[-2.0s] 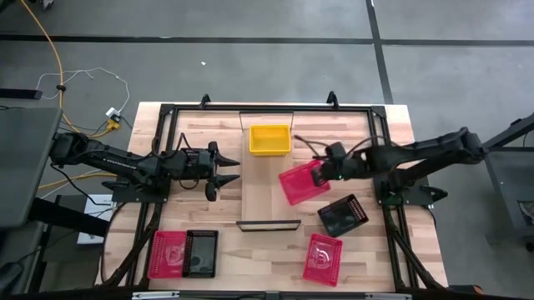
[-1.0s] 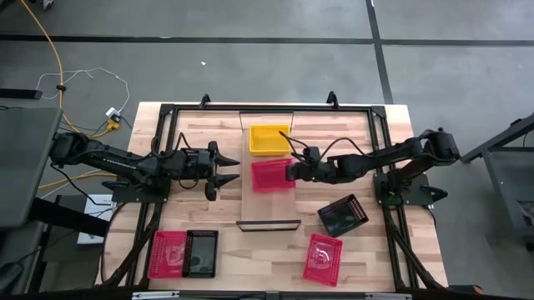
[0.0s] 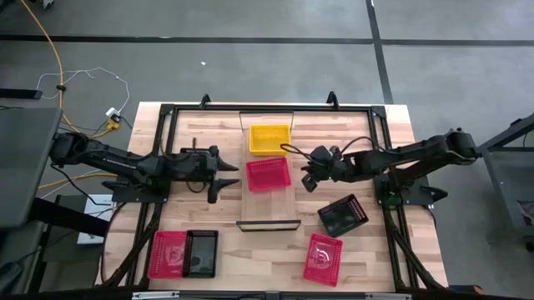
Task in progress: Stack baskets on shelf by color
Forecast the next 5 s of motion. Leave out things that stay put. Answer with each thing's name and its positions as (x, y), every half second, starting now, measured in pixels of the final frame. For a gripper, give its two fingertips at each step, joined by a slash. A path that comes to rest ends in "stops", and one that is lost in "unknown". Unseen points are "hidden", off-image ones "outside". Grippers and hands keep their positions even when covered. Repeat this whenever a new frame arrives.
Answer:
robot's left gripper: (239, 170)/(239, 180) (241, 177)/(241, 177) (249, 173)/(249, 173) (248, 164)/(248, 164) (237, 162)/(237, 162) (233, 165)/(233, 165) stops
robot's right gripper: (304, 167)/(308, 163) (308, 167)/(308, 167) (304, 165)/(304, 165) (304, 166)/(304, 166) (303, 167)/(303, 167) (304, 206)/(304, 206) (311, 227)/(312, 224) (317, 243)/(318, 234) (317, 243)/(318, 234) (322, 243)/(323, 238) (324, 243)/(324, 243)

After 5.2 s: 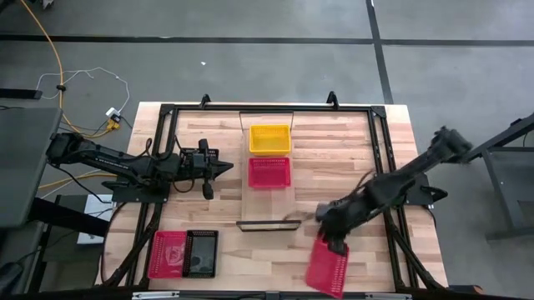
pink plastic basket: (328, 266) (295, 162) (268, 172) (270, 173) stops
robot's left gripper: (233, 165)/(233, 165) (233, 164)/(233, 164) (229, 152)/(229, 152) stops
robot's right gripper: (324, 240)/(324, 240) (315, 149)/(315, 149) (285, 160)/(285, 160) (291, 160)/(291, 160) (292, 162)/(292, 162) (288, 163)/(293, 162) (291, 159)/(295, 156) (282, 155)/(282, 155) (274, 156)/(274, 156) (280, 159)/(280, 159) (304, 170)/(304, 170)

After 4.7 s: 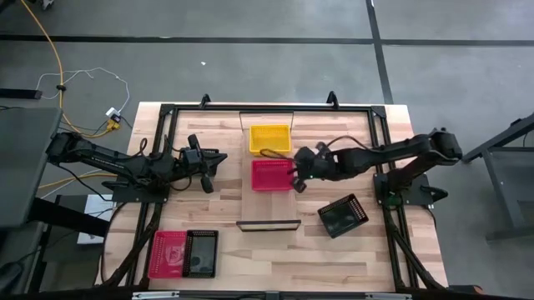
robot's left gripper: (227, 155)/(227, 155) (227, 155)/(227, 155) (227, 156)/(227, 156) (227, 156)/(227, 156) (229, 169)/(229, 171) (197, 211)/(195, 222) (179, 217)/(177, 229) (176, 222)/(174, 234) (170, 227)/(167, 239) (172, 231)/(170, 243) (172, 232)/(171, 240)
robot's right gripper: (296, 164)/(296, 164) (301, 172)/(301, 172) (295, 173)/(295, 173) (293, 173)/(293, 173) (315, 159)/(315, 159) (313, 158)/(313, 158) stops

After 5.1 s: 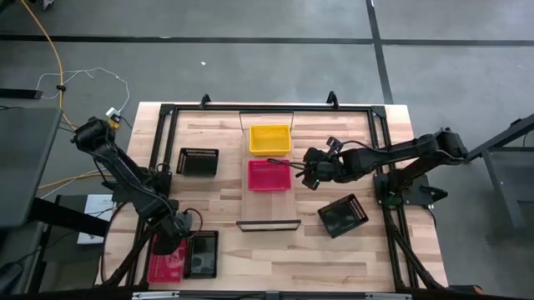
pink plastic basket: (167, 258) (174, 231) (204, 195) (241, 164) (262, 171) (263, 169) (267, 175) stops
robot's left gripper: (171, 233)/(170, 238) (165, 216)/(165, 216) (188, 148)/(188, 148) (226, 159)/(226, 160) (249, 164)/(249, 164) (248, 166)/(248, 166) (251, 170)/(251, 170) (250, 170)/(253, 173) (242, 156)/(247, 162) (235, 172)/(236, 174) (236, 181)/(236, 181)
robot's right gripper: (311, 158)/(311, 158) (310, 158)/(310, 158) (308, 158)/(308, 158) (309, 155)/(309, 155) (322, 148)/(322, 148) (345, 136)/(345, 136) (348, 139)/(348, 139) (348, 139)/(348, 139) (348, 139)/(348, 139) (337, 150)/(337, 150) (312, 186)/(312, 186)

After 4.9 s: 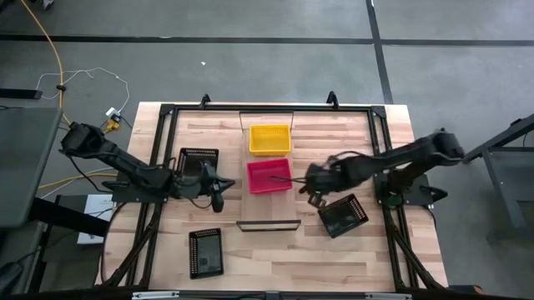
robot's left gripper: (235, 182)/(235, 182) (238, 176)/(238, 176) (249, 173)/(249, 173) (252, 172)/(252, 172) (253, 169)/(253, 169) (251, 168)/(251, 168) (237, 159)/(237, 159) (231, 160)/(231, 160) stops
robot's right gripper: (317, 183)/(317, 183) (291, 182)/(291, 182) (291, 180)/(291, 180) (291, 176)/(291, 176) (293, 174)/(293, 174) (296, 174)/(296, 174) (311, 168)/(311, 168) (326, 181)/(326, 181) (349, 199)/(349, 199) (355, 207)/(355, 207) (355, 207)/(355, 207)

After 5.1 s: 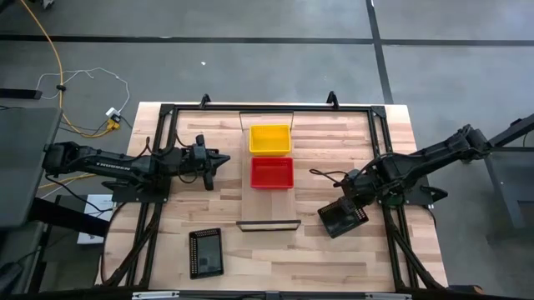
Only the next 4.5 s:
black plastic basket: (343, 216) (343, 216) (343, 216) (343, 216) (343, 216) (343, 216) (343, 216) (343, 216) (335, 212) (313, 203)
robot's right gripper: (355, 207)/(355, 207) (355, 207)/(355, 207) (358, 207)/(358, 207) (358, 207)/(358, 207) (353, 208)/(360, 205) (357, 210)/(364, 206) (357, 208)/(364, 203) (356, 205)/(364, 201) (359, 200)/(360, 200) (334, 194)/(334, 194)

